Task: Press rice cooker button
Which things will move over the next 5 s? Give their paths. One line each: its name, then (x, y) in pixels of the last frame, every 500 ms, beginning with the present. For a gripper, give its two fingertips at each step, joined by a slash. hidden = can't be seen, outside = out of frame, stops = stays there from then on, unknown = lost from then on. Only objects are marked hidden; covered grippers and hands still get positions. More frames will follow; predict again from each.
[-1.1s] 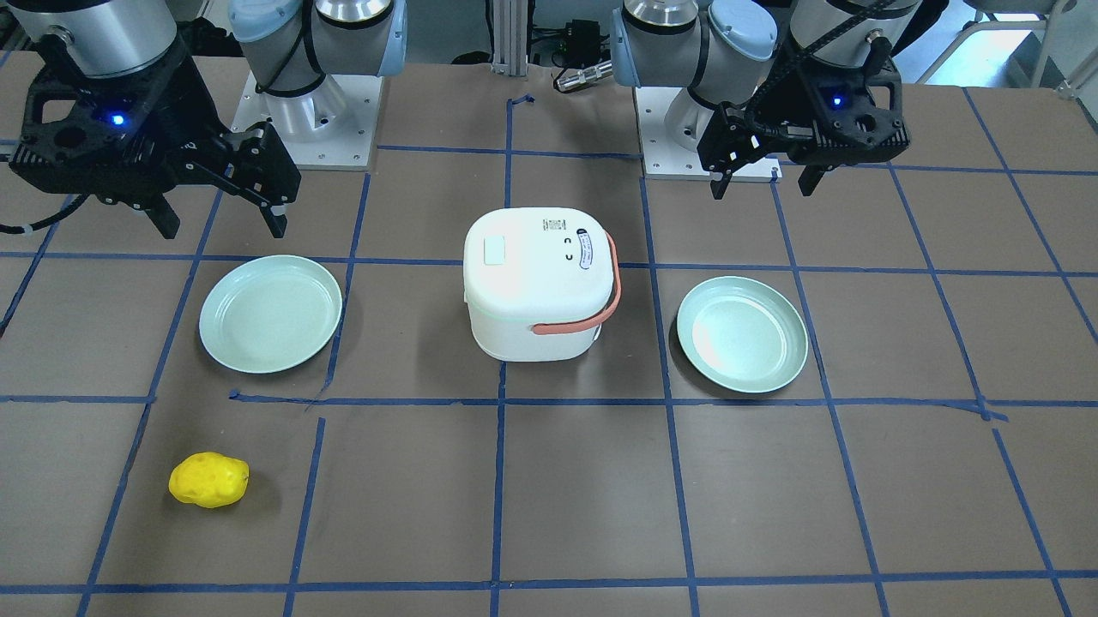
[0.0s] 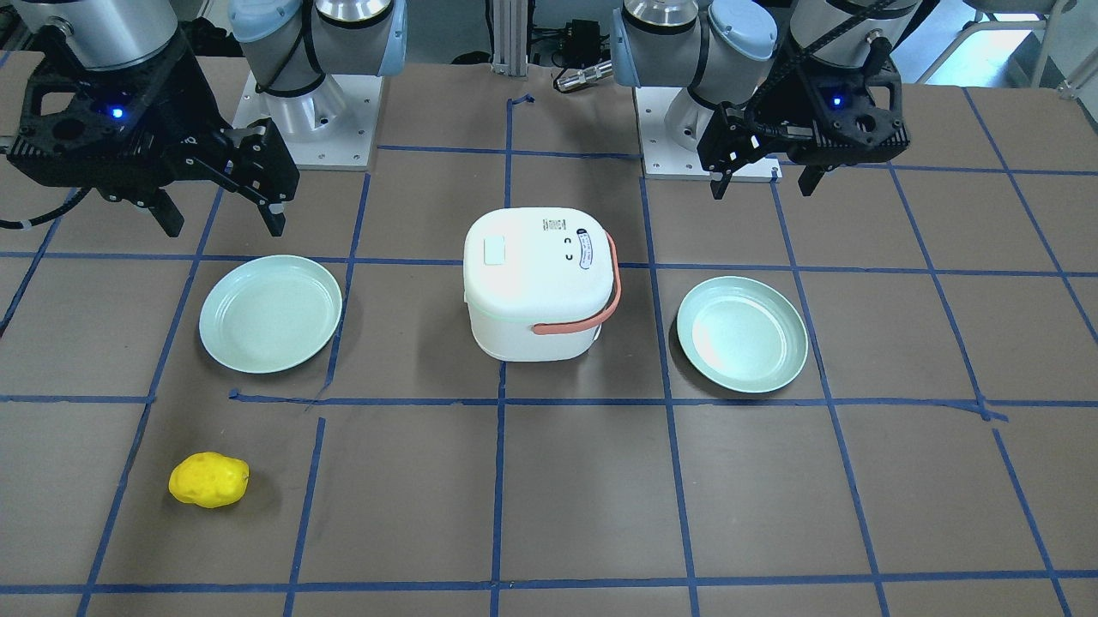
white rice cooker lid: (537, 257) (537, 257) (537, 257) (537, 257) (537, 257) (537, 257) (537, 256) (537, 256) (561, 242) (591, 224) (612, 211)
robot's right gripper: (275, 230)/(181, 229) (256, 233)/(214, 233) (276, 229)/(269, 230) (394, 231)/(394, 231) (475, 241)/(475, 241) (490, 247)/(490, 247) (493, 248)/(493, 248) (491, 251)/(489, 251) (500, 248)/(457, 247) (436, 249)/(350, 244) (317, 237)/(219, 234)

